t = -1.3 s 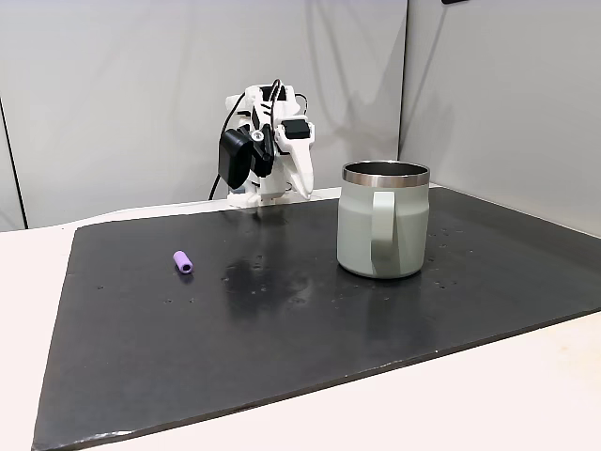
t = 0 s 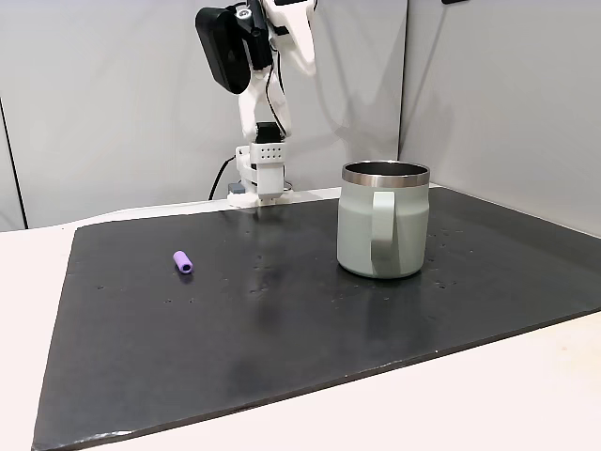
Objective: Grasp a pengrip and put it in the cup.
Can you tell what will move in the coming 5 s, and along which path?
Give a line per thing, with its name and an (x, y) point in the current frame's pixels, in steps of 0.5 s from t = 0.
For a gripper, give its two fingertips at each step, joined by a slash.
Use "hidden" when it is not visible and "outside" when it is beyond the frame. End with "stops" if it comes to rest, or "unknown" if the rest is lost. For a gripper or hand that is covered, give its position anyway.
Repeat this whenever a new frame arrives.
purple pen grip: (183, 262) (183, 262) (183, 262) (183, 262) (183, 262) (183, 262) (183, 262) (186, 261) (192, 257) (223, 206) (296, 106)
white robot gripper: (311, 76)/(314, 72) (277, 106)/(282, 104) (228, 158)/(236, 160) (203, 201)/(213, 201) (178, 237)/(195, 234) (161, 244)/(197, 234) (169, 255)/(203, 244) (175, 265)/(201, 255) (182, 262)/(199, 254) (214, 211)/(229, 205) (287, 111)/(297, 106)

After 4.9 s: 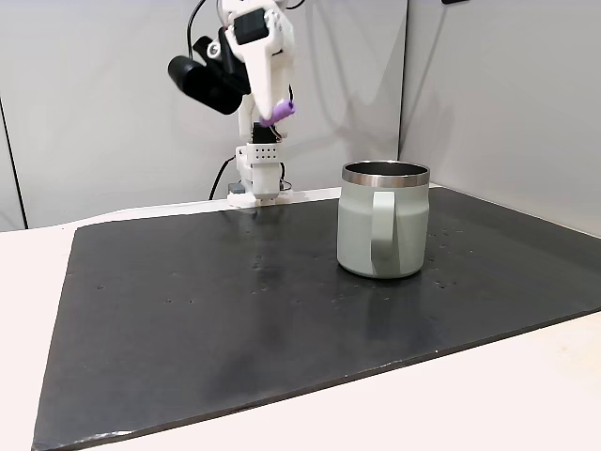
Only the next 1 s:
purple pen grip: (277, 113) (360, 97) (388, 131)
white robot gripper: (268, 118)/(280, 114) (354, 100)/(355, 94) (384, 135)/(383, 127)

